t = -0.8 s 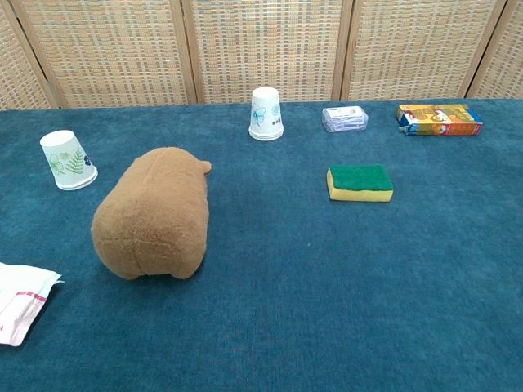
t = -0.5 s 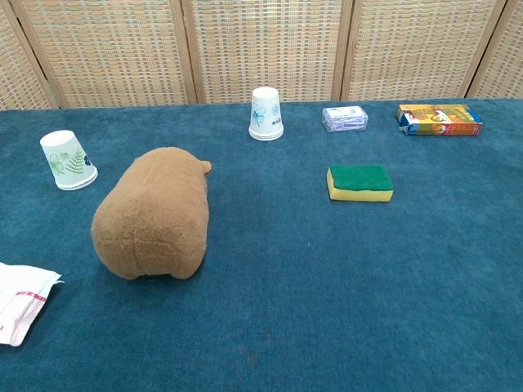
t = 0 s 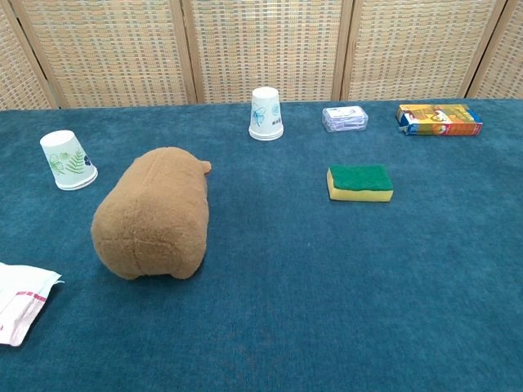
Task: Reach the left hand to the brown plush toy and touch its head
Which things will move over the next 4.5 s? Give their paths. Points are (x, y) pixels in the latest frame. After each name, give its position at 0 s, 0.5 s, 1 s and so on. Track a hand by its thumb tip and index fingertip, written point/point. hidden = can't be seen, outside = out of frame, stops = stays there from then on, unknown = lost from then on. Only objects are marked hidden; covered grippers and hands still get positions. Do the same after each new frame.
black five-fingered robot hand: outside outside outside (62, 123)/(70, 114) (94, 149)/(100, 141) (121, 163)/(126, 156) (134, 159)/(140, 155) (136, 162)/(143, 155) (139, 164)/(146, 155) (141, 162)/(147, 154)

